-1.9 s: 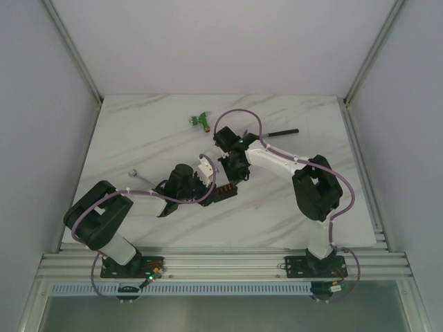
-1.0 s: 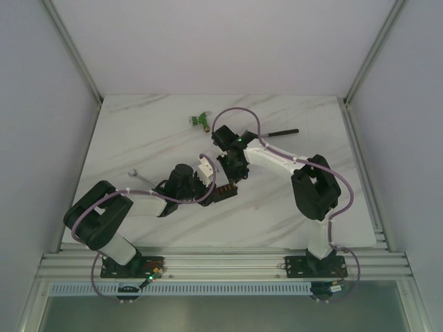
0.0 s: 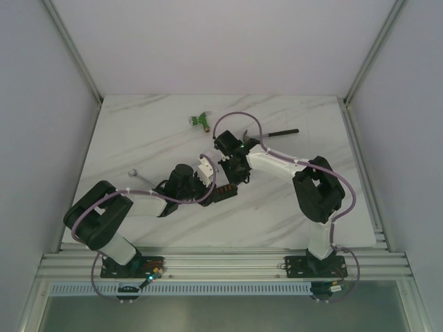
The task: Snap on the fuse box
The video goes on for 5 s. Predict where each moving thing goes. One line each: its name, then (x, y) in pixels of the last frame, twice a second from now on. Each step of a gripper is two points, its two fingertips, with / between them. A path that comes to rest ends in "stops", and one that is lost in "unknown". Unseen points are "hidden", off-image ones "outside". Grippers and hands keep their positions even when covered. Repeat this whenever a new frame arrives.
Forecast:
robot's left gripper: (213, 189)/(219, 196) (213, 189)/(219, 196) (213, 189)/(219, 196) (213, 189)/(219, 196) (213, 189)/(219, 196) (213, 189)/(219, 196) (213, 189)/(219, 196) (208, 183)/(219, 194) (190, 172)/(207, 178) (201, 182)/(212, 186) (217, 193)/(224, 196)
robot's right gripper: (235, 187)/(235, 187) (234, 187)/(234, 187) (232, 186)/(234, 185) (231, 185)/(235, 183) (234, 184)/(234, 184) (234, 186)/(234, 186) (233, 185)/(233, 185) (228, 172)/(237, 168) (241, 201)/(248, 198) (233, 195)/(238, 193) (232, 190)/(236, 188)

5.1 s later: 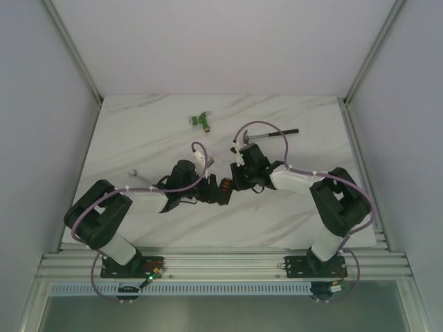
robot's left gripper: (217, 193)/(224, 196) (217, 176)/(224, 177) (219, 182)/(224, 182) (218, 179)/(224, 179) (220, 181)/(224, 181) (221, 179)/(222, 179) (219, 179)/(220, 179) (217, 184)/(220, 183) (215, 186)/(218, 185) stops
robot's right gripper: (233, 187)/(238, 185) (228, 175)/(234, 174) (228, 183)/(232, 183) (227, 182)/(231, 182) (227, 182)/(230, 182) (226, 181)/(228, 182) (224, 181)/(226, 181) (222, 183)/(226, 183) stops

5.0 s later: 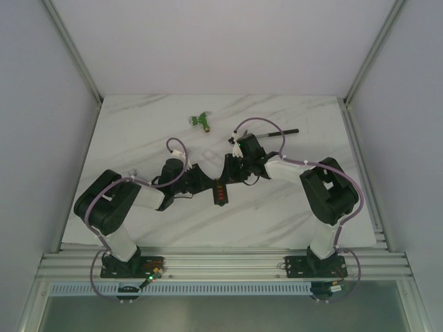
robot's left gripper: (214, 185)/(217, 183) (214, 182)/(216, 181) (211, 183)/(215, 181) (210, 175)/(216, 173) (213, 178)/(218, 176) (216, 176)/(219, 174) (213, 178)/(219, 176) (207, 180)/(213, 178) (209, 182)/(214, 181) (211, 181)/(214, 180) (211, 179)/(215, 178)
robot's right gripper: (220, 182)/(224, 182) (220, 180)/(223, 180) (221, 180)/(226, 179) (221, 171)/(225, 171) (221, 176)/(223, 176) (221, 178)/(222, 179) (220, 180)/(222, 180) (222, 179)/(225, 179) (217, 178)/(220, 178) stops

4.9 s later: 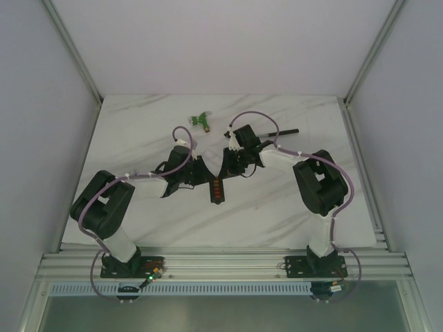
black fuse box: (217, 190) (216, 192) (219, 194) (226, 200) stops
robot's left gripper: (212, 179)/(215, 178) (205, 181)/(215, 180) (212, 181)/(226, 182) (225, 186)/(232, 190) (220, 182)/(233, 193) (218, 197)/(230, 205) (220, 200)/(229, 206) (219, 200)/(228, 205) (219, 199)/(228, 205) (210, 199)/(223, 208) (210, 201)/(221, 208)
robot's right gripper: (219, 178)/(220, 178) (222, 176)/(226, 176) (231, 175)/(237, 174) (242, 178)/(248, 177) (238, 184)/(243, 183) (235, 187)/(238, 187) stops

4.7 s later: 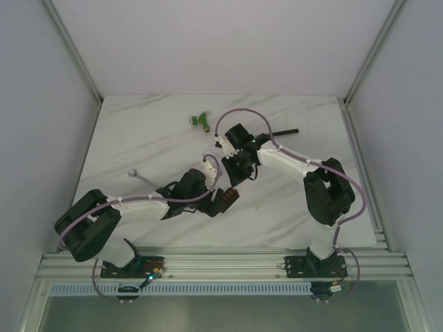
robot's right gripper: (233, 185)/(235, 184) (233, 189)/(235, 188) (235, 189)/(235, 189) (236, 191)/(236, 191) (235, 192)/(235, 192) (234, 190)/(236, 189) (229, 186)/(231, 185) (230, 190)/(230, 190) stops

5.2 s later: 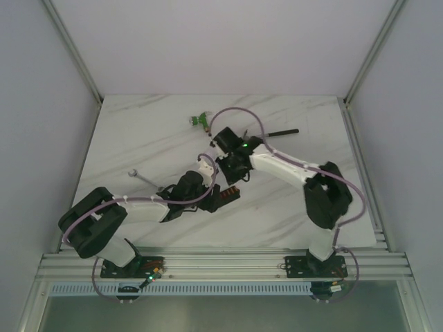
clear plastic fuse box cover: (214, 158) (214, 158) (216, 158) (214, 161) (208, 167) (201, 173) (199, 174) (201, 176) (217, 188) (220, 190) (220, 190)
robot's left gripper: (212, 197)/(222, 203) (199, 169)/(220, 171) (199, 152)/(220, 149) (199, 157)/(218, 155) (196, 165)/(211, 164) (197, 169)/(206, 169) (193, 168)/(203, 169) (199, 171)/(208, 173) (214, 183)/(224, 185) stops
robot's right gripper: (229, 183)/(232, 182) (258, 170)/(276, 167) (262, 168)/(282, 166) (261, 168)/(281, 166) (255, 173)/(274, 171) (242, 193)/(249, 191) (235, 196)/(237, 195) (233, 179)/(238, 178) (257, 173)/(275, 171) (259, 170)/(279, 168) (259, 171)/(279, 169)

